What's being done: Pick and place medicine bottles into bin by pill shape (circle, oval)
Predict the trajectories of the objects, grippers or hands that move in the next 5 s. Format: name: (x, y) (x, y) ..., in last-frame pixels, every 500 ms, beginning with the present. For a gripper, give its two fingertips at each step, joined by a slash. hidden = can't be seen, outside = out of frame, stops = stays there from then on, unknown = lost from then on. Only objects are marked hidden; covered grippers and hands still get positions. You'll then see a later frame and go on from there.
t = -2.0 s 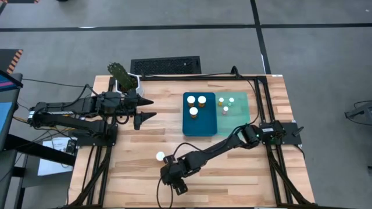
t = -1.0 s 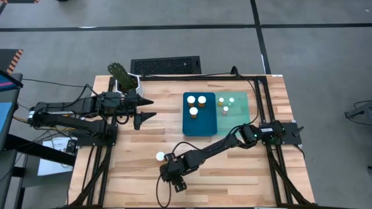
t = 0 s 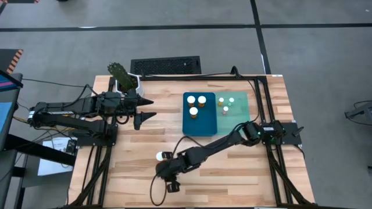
small pink bottle with white cap: hidden (162, 156) (177, 140) (179, 136) (178, 133) (177, 130) (177, 129) (177, 129) (177, 130) (177, 133) (179, 139)
robot's left gripper: (153, 103)/(156, 113) (154, 103)/(156, 113) (164, 112)/(162, 123) (181, 129)/(177, 141) (184, 132)/(178, 143) (184, 130)/(180, 139) (183, 132)/(181, 138) (182, 134)/(180, 138) (182, 134)/(180, 138) (182, 136)/(180, 140) (181, 142)/(180, 146)
robot's right gripper: (162, 179)/(161, 175) (163, 157)/(164, 152) (179, 142)/(180, 137) (179, 134)/(181, 129) (178, 132)/(180, 127) (177, 131)/(179, 126) (177, 131)/(179, 126) (177, 130)/(179, 125) (176, 130)/(178, 125) (178, 134)/(182, 121) (193, 138)/(196, 127)

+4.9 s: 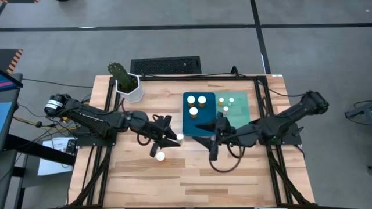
small pink bottle with white cap: (180, 139) (179, 141) (180, 140) (180, 140) (180, 140) (180, 139) (180, 139) (189, 133) (224, 112) hidden hidden
robot's left gripper: (182, 141)/(181, 144) (179, 143)/(178, 147) (178, 143)/(177, 147) (179, 143)/(178, 147) (179, 142)/(178, 146) (179, 142)/(178, 146) (179, 141)/(178, 145) (176, 139)/(173, 149) (167, 131)/(163, 143) (161, 123)/(158, 134) (161, 121)/(159, 133)
robot's right gripper: (193, 136)/(196, 125) (182, 145)/(184, 134) (178, 146)/(179, 133) (178, 144)/(180, 131) (178, 145)/(179, 133) (178, 143)/(178, 134) (178, 141)/(178, 136) (182, 139)/(182, 133) (221, 114)/(223, 109) (238, 109)/(242, 107) (234, 109)/(238, 107)

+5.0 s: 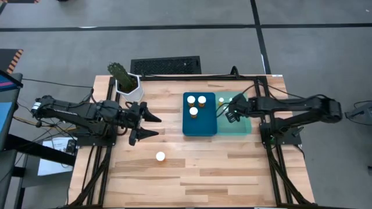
robot's left gripper: (161, 121)/(159, 133) (161, 122)/(159, 134) (161, 122)/(158, 134) (161, 121)/(159, 133) (161, 121)/(159, 133) (161, 121)/(159, 133) (160, 125)/(158, 136) (157, 133)/(154, 144) (144, 155)/(139, 166) (139, 158)/(134, 170) (137, 158)/(133, 170)
robot's right gripper: (234, 109)/(238, 107) (230, 108)/(234, 105) (234, 108)/(238, 107) (233, 111)/(237, 109) (233, 111)/(237, 109) (230, 111)/(237, 108) (233, 106)/(240, 102) (230, 111)/(236, 106) (205, 146)/(207, 140) (175, 167)/(177, 158) (154, 169)/(158, 153)

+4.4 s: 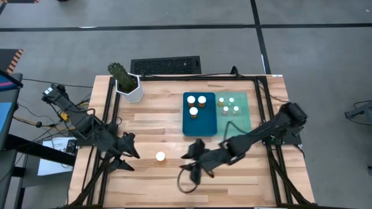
amber bottle with white cap: (161, 157) hidden hidden hidden hidden (161, 156) (179, 141) (201, 122) (204, 117) stops
robot's left gripper: (140, 158)/(134, 170) (137, 158)/(133, 170) (137, 158)/(133, 170) (138, 157)/(133, 169) (138, 156)/(134, 168) (138, 156)/(134, 168) (139, 154)/(135, 167) (140, 151)/(137, 164) (142, 148)/(139, 161) stops
robot's right gripper: (181, 166)/(183, 157) (157, 170)/(160, 155) (157, 161)/(161, 147) (158, 162)/(162, 149) (159, 161)/(162, 150) (158, 158)/(161, 151) (170, 136)/(173, 128) (199, 119)/(204, 113) stops

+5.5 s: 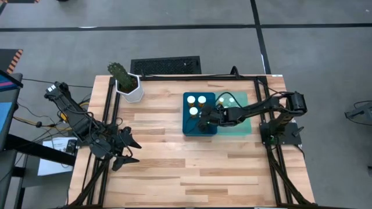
robot's left gripper: (141, 148)/(139, 161) (140, 143)/(137, 155) (122, 106)/(119, 117) (127, 113)/(124, 122) (134, 125)/(131, 133) (137, 127)/(137, 134) (134, 138)/(127, 148) (136, 148)/(127, 158) (142, 138)/(135, 150) (145, 130)/(140, 141) (145, 128)/(141, 140)
robot's right gripper: (199, 118)/(206, 113) (206, 108)/(213, 101) (238, 98)/(244, 91) (239, 107)/(243, 101) (234, 114)/(238, 108) (234, 116)/(237, 109) (235, 123)/(234, 114) (235, 128)/(234, 118) (234, 132)/(232, 122) stops

